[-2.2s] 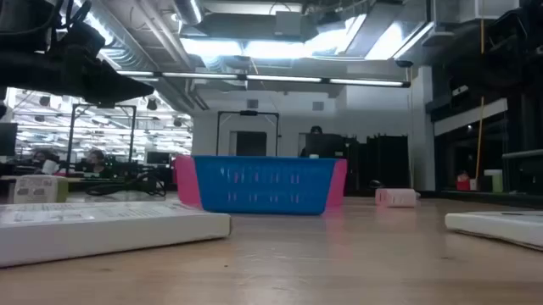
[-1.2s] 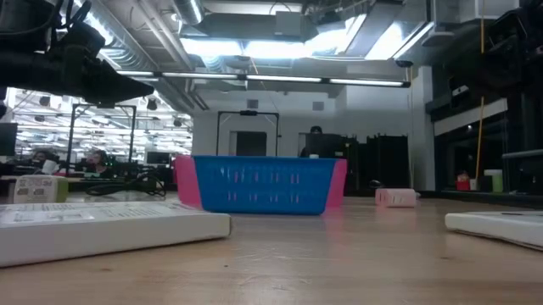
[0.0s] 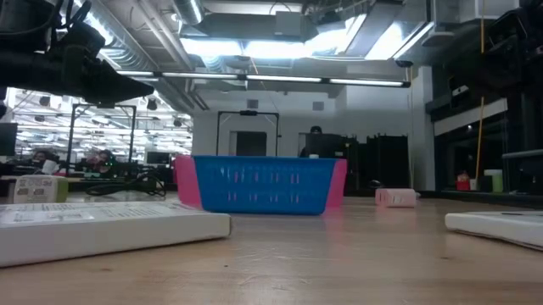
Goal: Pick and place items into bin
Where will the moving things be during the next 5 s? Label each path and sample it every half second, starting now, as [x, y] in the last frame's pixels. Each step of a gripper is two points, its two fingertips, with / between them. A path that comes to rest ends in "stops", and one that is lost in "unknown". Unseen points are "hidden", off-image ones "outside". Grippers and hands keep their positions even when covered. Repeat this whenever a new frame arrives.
robot's left gripper: [152, 92]/[152, 92] [152, 92]/[152, 92] [152, 92]/[152, 92] [152, 92]/[152, 92] [152, 91]/[152, 91] [153, 86]/[152, 86] [169, 82]/[169, 82] [174, 86]/[174, 86] [175, 101]/[175, 101] [173, 123]/[174, 123] [160, 130]/[161, 130]
robot's right gripper: [448, 67]/[447, 67] [447, 67]/[447, 67] [448, 67]/[447, 67] [447, 67]/[447, 67] [447, 65]/[447, 65] [432, 64]/[432, 64] [419, 60]/[419, 60] [393, 70]/[393, 71] [380, 89]/[380, 92] [378, 96]/[378, 99] [379, 98]/[379, 101]

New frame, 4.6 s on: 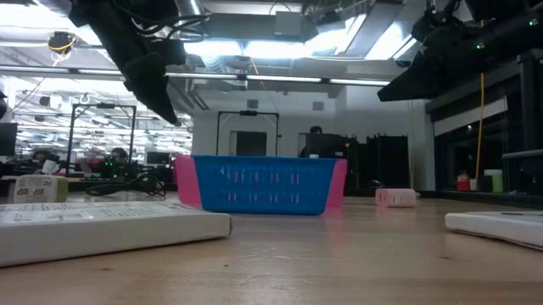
coiled black cable: [126, 185] [126, 185] [126, 185] [126, 185] [126, 185] [126, 186] [133, 180] [164, 149] [195, 118] [228, 102] [248, 122]
robot's left gripper: [173, 124]/[174, 124] [153, 133]/[155, 133] [134, 151]/[138, 152] [123, 168]/[128, 172] [112, 190]/[117, 197] [113, 197]/[115, 199] [116, 192]/[116, 192] [148, 148]/[149, 148] [193, 113]/[193, 112] [228, 112]/[228, 112] [242, 131]/[242, 131]

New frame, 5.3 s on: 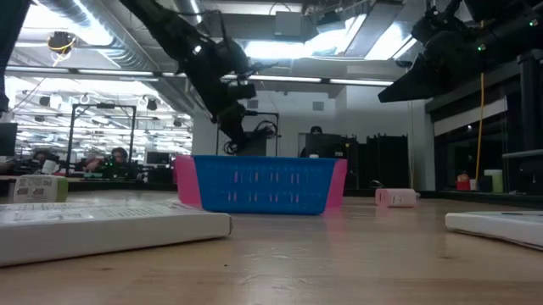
coiled black cable: [251, 138] [257, 149] hidden hidden hidden hidden hidden hidden hidden hidden hidden
robot's left gripper: [246, 147]/[246, 147] [250, 160]/[251, 161] [251, 159]/[251, 160] [253, 143]/[254, 144] [247, 106]/[248, 106] [245, 60]/[245, 59] [225, 94]/[225, 94] [229, 105]/[229, 105] [233, 97]/[233, 97] stops
robot's right gripper: [378, 98]/[378, 100] [378, 97]/[378, 100] [378, 97]/[378, 100] [378, 97]/[378, 100] [379, 100]/[379, 102] [379, 99]/[379, 102] [381, 93]/[380, 97] [387, 82]/[384, 86] [393, 105]/[384, 107] [403, 166]/[390, 162] [398, 190]/[383, 186]

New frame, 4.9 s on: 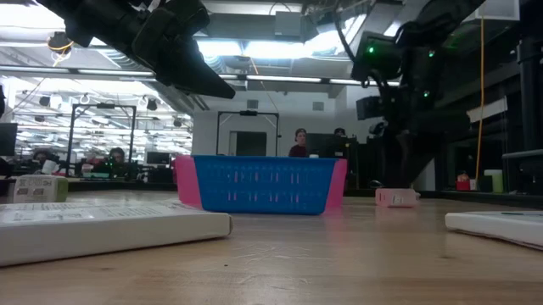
pink power adapter: [396, 197] [394, 194] [391, 191] [368, 149] [346, 107] [325, 74] [310, 85] [279, 112] [274, 130] hidden hidden
robot's left gripper: [233, 96]/[233, 96] [233, 97]/[233, 97] [233, 96]/[233, 96] [208, 72]/[208, 72] [190, 95]/[190, 95] [193, 99]/[193, 99] stops
robot's right gripper: [398, 187]/[384, 182] [403, 211]/[388, 207] [391, 199]/[382, 197] [358, 130]/[354, 133] [331, 84]/[326, 90] [316, 71]/[314, 79] [300, 78]/[300, 86] [269, 114]/[271, 118] [270, 144]/[273, 146] [273, 172]/[276, 172] [273, 172]/[277, 172]

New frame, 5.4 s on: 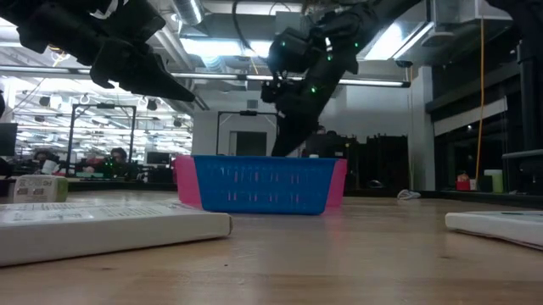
flat white box: [93, 229] [93, 229] [93, 229] [93, 229] [93, 229] [93, 229] [93, 229] [93, 229] [91, 221] [90, 216] [92, 213]
robot's left gripper: [194, 99]/[193, 99] [193, 100]/[193, 100] [194, 98]/[194, 98] [188, 85]/[188, 85] [158, 83]/[158, 83] [95, 82]/[95, 82] [0, 135]/outside outside outside outside outside
robot's right gripper: [270, 158]/[274, 159] [281, 118]/[282, 119] [294, 111]/[294, 112] [309, 90]/[309, 92] [322, 60]/[321, 64] [311, 42]/[310, 49] [264, 35]/[264, 44] [272, 117]/[274, 124] [271, 117]/[273, 123] [271, 117]/[273, 123] [257, 111]/[260, 120]

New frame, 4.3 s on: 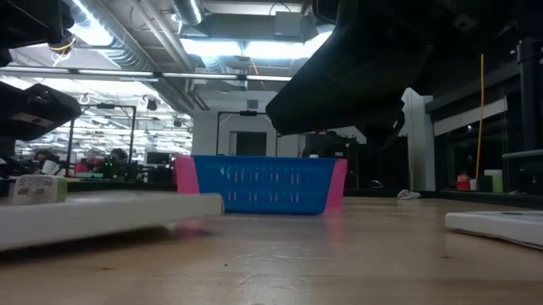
flat white box: [89, 217] [91, 214] [94, 212] [94, 211] [94, 211] [94, 211] [94, 211] [94, 211] [94, 215] [93, 216] [93, 204]
robot's right gripper: [271, 117]/[273, 123] [263, 110]/[265, 118] [251, 112]/[257, 125] [242, 95]/[268, 147] [229, 145]/[258, 190] [200, 166]/[227, 206] [201, 170]/[228, 210] [202, 172]/[229, 214] [204, 185]/[234, 227] [166, 199]/[205, 236] [145, 166]/[182, 207]

